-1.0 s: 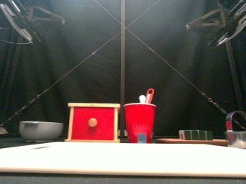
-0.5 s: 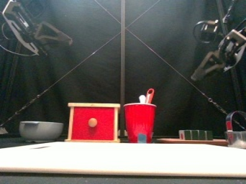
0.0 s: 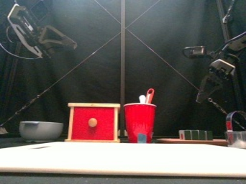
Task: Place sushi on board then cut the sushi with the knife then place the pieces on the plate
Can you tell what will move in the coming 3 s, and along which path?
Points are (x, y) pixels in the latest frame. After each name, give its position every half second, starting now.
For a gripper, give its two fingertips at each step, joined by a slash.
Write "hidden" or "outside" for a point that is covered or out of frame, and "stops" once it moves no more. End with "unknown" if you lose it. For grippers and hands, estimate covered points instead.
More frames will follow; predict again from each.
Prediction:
green toy sushi roll: (196, 135) (196, 135) (196, 135) (196, 135) (196, 130) (191, 104) (193, 97)
robot's right gripper: (195, 102)/(194, 103) (193, 114)/(190, 112) (194, 129)/(188, 127) (194, 141)/(187, 139) (193, 136)/(189, 136) (184, 103)/(187, 110) (180, 92)/(188, 102)

